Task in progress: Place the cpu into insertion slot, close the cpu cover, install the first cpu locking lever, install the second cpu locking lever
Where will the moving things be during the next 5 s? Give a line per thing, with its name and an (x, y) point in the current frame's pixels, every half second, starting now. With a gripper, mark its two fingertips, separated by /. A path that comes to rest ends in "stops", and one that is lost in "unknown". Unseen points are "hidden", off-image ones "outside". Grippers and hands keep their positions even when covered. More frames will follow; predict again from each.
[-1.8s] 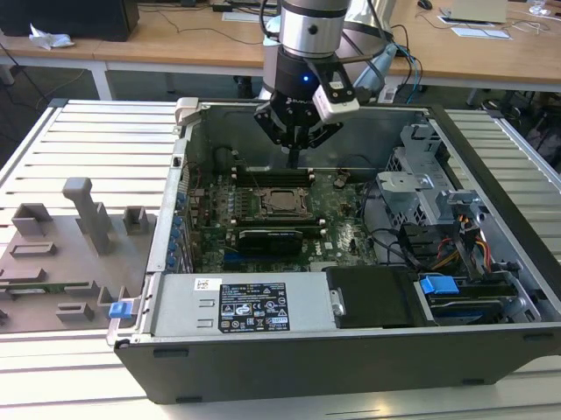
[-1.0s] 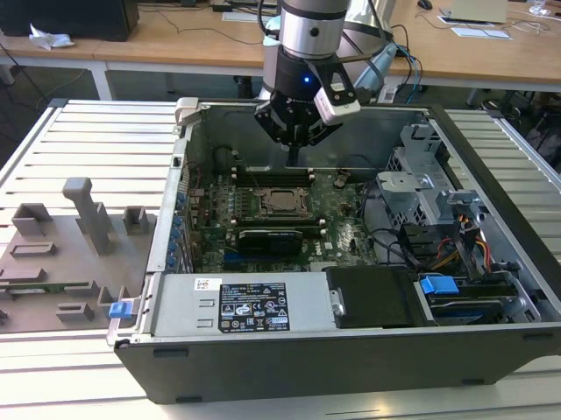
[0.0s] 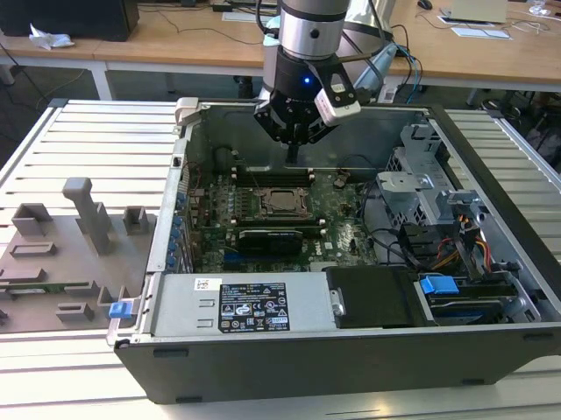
gripper: (291, 162)/(291, 162) (289, 162)/(288, 162) (285, 162)/(285, 162) (278, 162)/(278, 162) (273, 162)/(272, 162) (266, 162)/(265, 162) (261, 164)/(261, 164) (249, 164)/(249, 164) (242, 163)/(242, 163) stops

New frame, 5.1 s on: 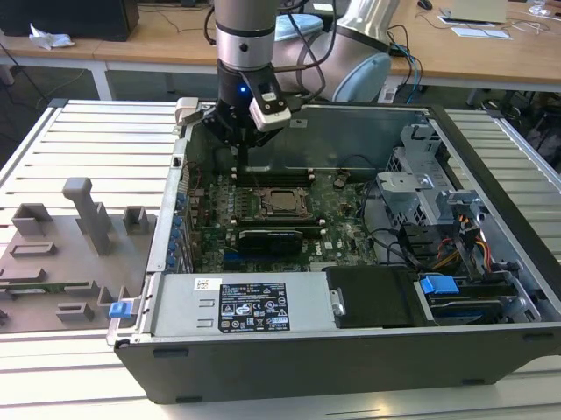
metal cpu locking lever: (253, 176) (259, 175) (268, 177) (278, 181) stops
gripper: (242, 164)/(242, 164) (250, 164)/(249, 164) (261, 165)/(261, 165) (269, 165)/(269, 165) (271, 165)/(270, 165) (271, 168)/(270, 168) (271, 173)/(271, 173) (271, 177)/(270, 177) stops

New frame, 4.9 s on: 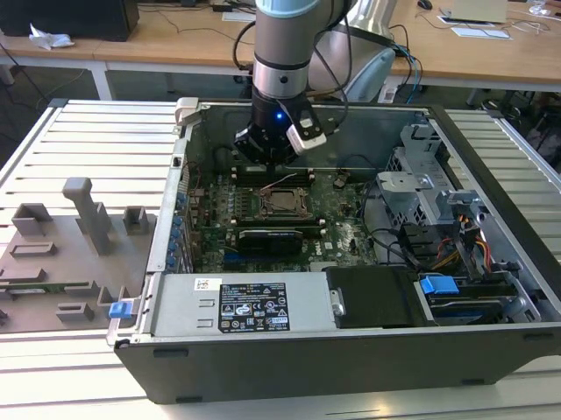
gripper: (269, 179)/(269, 179) (272, 180)/(271, 180) (275, 181)/(275, 181) (278, 181)/(277, 181) (282, 182)/(281, 182) (287, 184)/(286, 184) (290, 185)/(289, 185) stops

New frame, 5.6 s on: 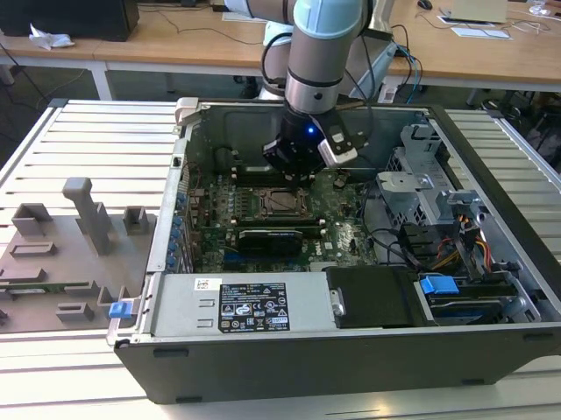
gripper: (294, 189)/(294, 189) (295, 195)/(295, 195) (295, 197)/(295, 197) (296, 194)/(296, 194) (296, 192)/(296, 192) (296, 191)/(296, 191) (296, 190)/(296, 190) (297, 186)/(297, 186) (298, 181)/(297, 181) (298, 174)/(298, 174) (299, 171)/(299, 171)

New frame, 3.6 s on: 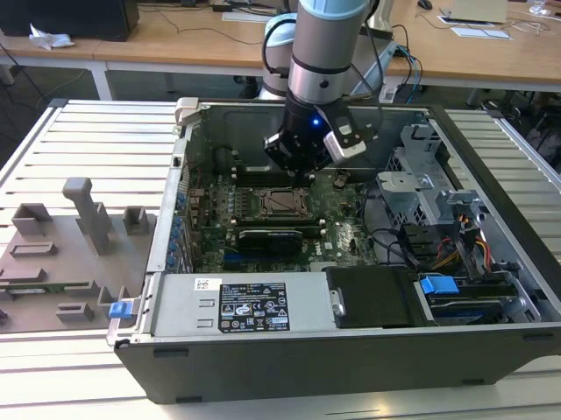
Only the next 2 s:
gripper: (297, 185)/(297, 185) (298, 179)/(297, 179) (299, 174)/(298, 174) (299, 170)/(299, 170) (299, 168)/(299, 168)

